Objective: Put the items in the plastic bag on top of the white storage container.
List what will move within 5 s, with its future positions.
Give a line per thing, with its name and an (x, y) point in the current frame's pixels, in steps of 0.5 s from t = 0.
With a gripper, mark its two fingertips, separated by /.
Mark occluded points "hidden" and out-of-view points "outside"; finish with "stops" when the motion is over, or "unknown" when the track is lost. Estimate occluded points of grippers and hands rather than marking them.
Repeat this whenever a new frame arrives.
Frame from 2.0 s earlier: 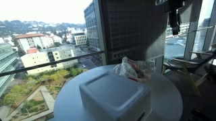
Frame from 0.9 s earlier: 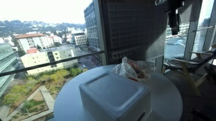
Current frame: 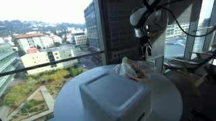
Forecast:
pink and white cloth: (138, 71) (138, 71) (138, 71) (138, 73) (138, 72) (139, 71) (138, 62) (126, 53) (110, 47) (94, 41) (100, 58)
blue soft pouch: hidden hidden hidden hidden hidden (138, 58) (135, 41) (122, 26) (106, 14) (90, 2) (97, 32)
gripper: (151, 56)/(146, 60) (142, 64)/(137, 67) (139, 69)/(133, 72) (136, 73)/(132, 75) (136, 71)/(134, 72) (141, 65)/(139, 66) (141, 46)/(139, 47) (128, 27)/(127, 27) (110, 8)/(109, 10) (95, 8)/(94, 9) (101, 43)/(100, 44)

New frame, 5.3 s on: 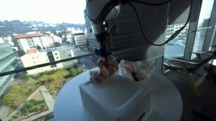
pink and white cloth: (104, 70) (104, 74) stops
blue soft pouch: (103, 53) (104, 62) (104, 68) (104, 79) (104, 89) stops
red plush radish with green leaves: (135, 77) (135, 77) (135, 77) (135, 77) (135, 77) (135, 77) (135, 77) (135, 77) (135, 78) (135, 73) (126, 59)
gripper: (108, 57)/(107, 59) (109, 66)/(109, 67) (109, 71)/(110, 73) (106, 64)/(108, 68) (118, 53)/(118, 56) (131, 60)/(129, 64) (135, 71)/(131, 74) (136, 76)/(131, 80) (138, 79)/(134, 81) (137, 77)/(136, 77) (133, 56)/(132, 57)

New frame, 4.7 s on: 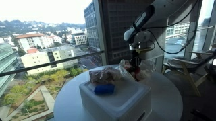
red plush radish with green leaves: (134, 71) (122, 53) (107, 48) (102, 66) (103, 74) stops
gripper: (137, 70)/(136, 71) (129, 50)/(128, 51) (110, 45)/(109, 46) (107, 67)/(107, 68) (106, 59)/(105, 62) (121, 39)/(117, 40) (136, 55)/(130, 58) (142, 70)/(136, 72) (138, 73)/(132, 77) (134, 74)/(129, 78) (132, 76)/(129, 78)

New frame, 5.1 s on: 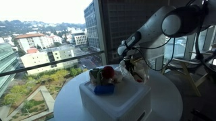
blue soft pouch: (104, 89) (104, 89) (104, 89) (104, 89) (105, 91) (112, 98) stops
red plush radish with green leaves: (103, 74) (103, 74) (103, 74) (103, 74) (103, 76) (107, 84) stops
small purple ball: hidden (133, 67) (132, 54) (115, 50) (101, 67) (105, 80) stops
gripper: (132, 75)/(129, 77) (137, 66)/(134, 68) (137, 51)/(135, 53) (116, 46)/(115, 48) (102, 65)/(102, 69) (105, 78)/(107, 82) (98, 67)/(99, 71) (112, 45)/(110, 48) (130, 54)/(125, 56) (138, 61)/(131, 64) (138, 62)/(131, 64)

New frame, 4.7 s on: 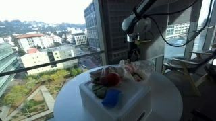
dark marker: hidden hidden hidden hidden hidden hidden hidden hidden hidden (140, 73) (147, 69)
gripper: (137, 61)/(130, 64) (139, 66)/(131, 68) (139, 72)/(129, 72) (137, 75)/(128, 74) (135, 77)/(126, 76) (134, 78)/(126, 76) (137, 77)/(129, 75) (136, 77)/(133, 76) (136, 77)/(134, 77) (142, 74)/(138, 74) (152, 70)/(149, 71)

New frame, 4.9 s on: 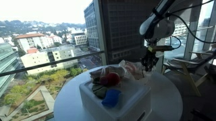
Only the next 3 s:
dark marker: (147, 70) (149, 66) (134, 70) (126, 76) (124, 78) stops
gripper: (150, 71)/(147, 71) (155, 66)/(153, 68) (138, 66)/(137, 68) (131, 78)/(131, 81) (133, 78)/(133, 81) (142, 74)/(143, 77) (148, 62)/(147, 65)

